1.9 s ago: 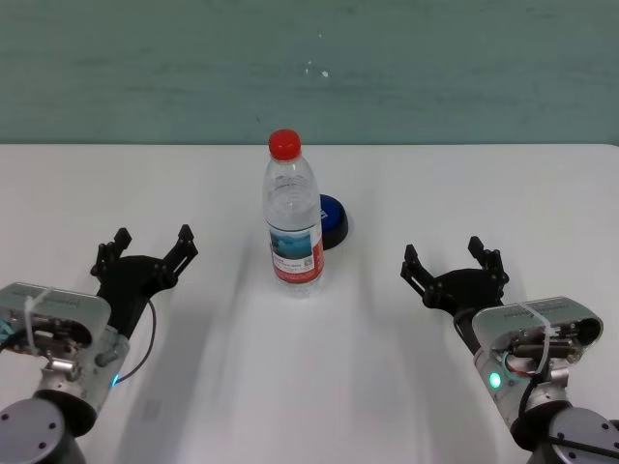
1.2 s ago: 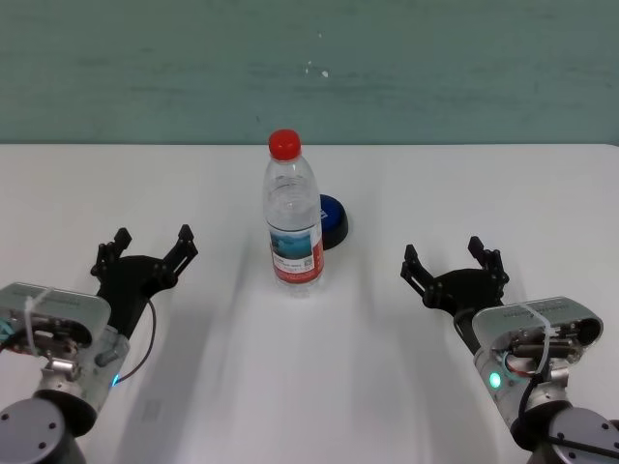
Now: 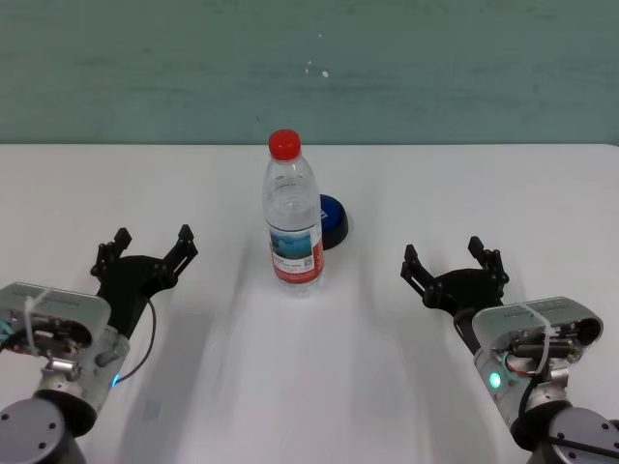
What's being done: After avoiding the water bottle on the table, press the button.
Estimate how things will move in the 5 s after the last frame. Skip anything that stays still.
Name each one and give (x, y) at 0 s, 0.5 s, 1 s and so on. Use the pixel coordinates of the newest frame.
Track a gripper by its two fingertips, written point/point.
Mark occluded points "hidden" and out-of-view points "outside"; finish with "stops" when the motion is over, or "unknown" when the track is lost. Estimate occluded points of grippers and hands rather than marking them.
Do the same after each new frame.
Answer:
robot's left gripper: (113, 219)/(176, 227) (125, 217)/(187, 227) (134, 218)/(196, 231) (145, 219)/(207, 236) (161, 221)/(223, 242) (179, 218)/(240, 242) (185, 217)/(246, 242) stops

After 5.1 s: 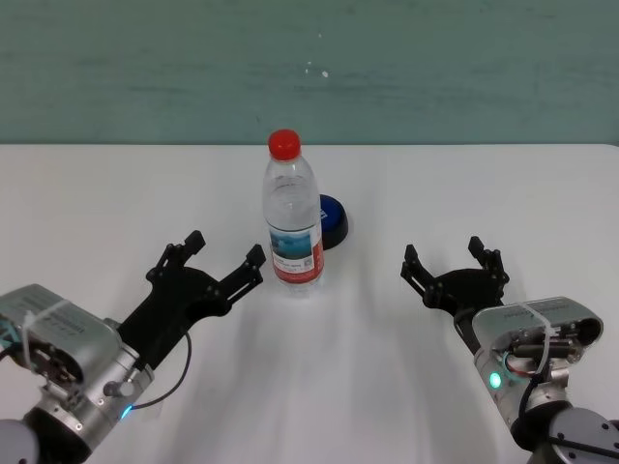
robot's left gripper: (187, 218)/(248, 243) (182, 218)/(243, 242) (165, 220)/(228, 242) (143, 220)/(205, 239) (135, 210)/(197, 230) (142, 194)/(202, 218) (145, 180)/(204, 204) (144, 167)/(203, 192) (147, 160)/(205, 185) (153, 158)/(210, 183) (158, 157)/(214, 183)

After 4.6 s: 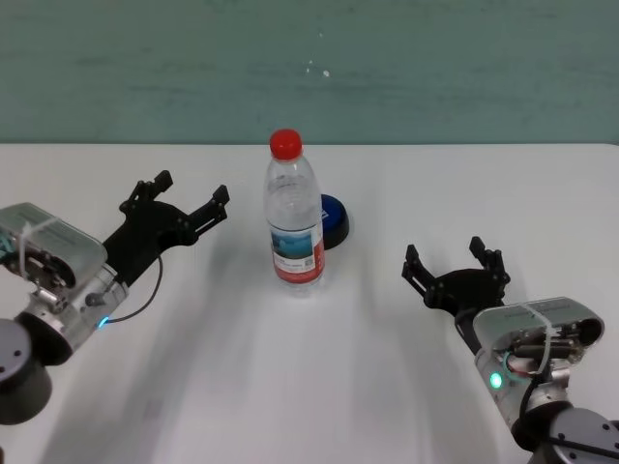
robot's left gripper: (154, 158)/(211, 183) (159, 157)/(215, 183) (164, 155)/(220, 182) (168, 153)/(223, 180) (171, 149)/(226, 178) (178, 144)/(231, 173) (186, 141)/(238, 170) (189, 140)/(241, 170) (190, 140)/(242, 170) (193, 138)/(243, 168) (197, 136)/(247, 167)

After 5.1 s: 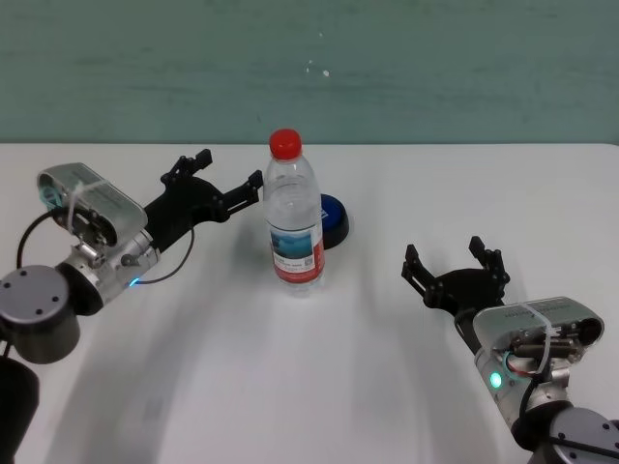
robot's left gripper: (198, 135)/(248, 166) (202, 133)/(251, 164) (203, 132)/(252, 163) (201, 133)/(250, 163) (201, 131)/(250, 162) (202, 128)/(251, 158) (206, 126)/(254, 156) (210, 124)/(258, 155) (214, 122)/(261, 153) (211, 121)/(258, 152) (193, 119)/(242, 148)

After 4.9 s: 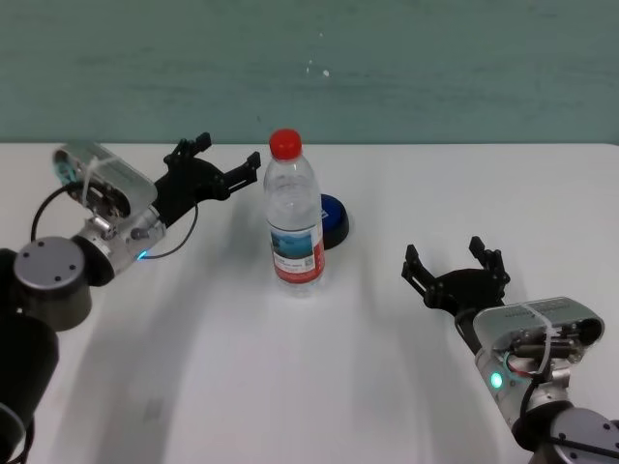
robot's left gripper: (198, 119)/(246, 148) (173, 119)/(223, 146) (146, 124)/(200, 149) (122, 132)/(178, 154) (107, 142)/(165, 163) (103, 153)/(163, 173) (106, 167)/(167, 187) (119, 181)/(181, 201) (145, 195)/(206, 215) (170, 206)/(229, 227) (180, 211)/(239, 231)

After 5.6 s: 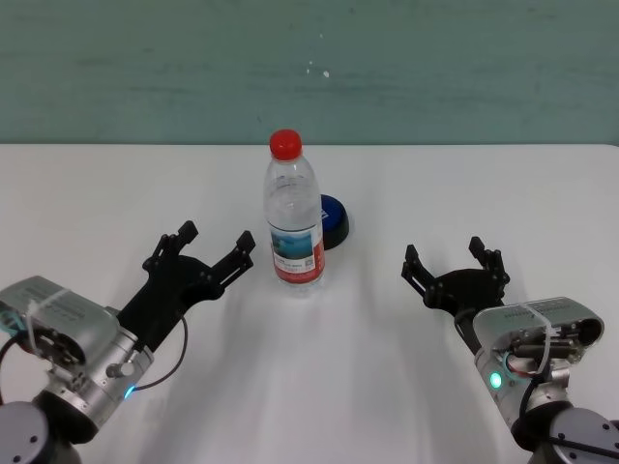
robot's right gripper: (407, 240)/(467, 234) (408, 230)/(468, 224) (404, 213)/(464, 206) (401, 195)/(459, 186) (397, 181)/(454, 171) (388, 174)/(443, 163) (380, 173)/(433, 161) (372, 168)/(424, 156) (359, 166)/(410, 152) (348, 167)/(397, 153) (339, 166)/(387, 152)

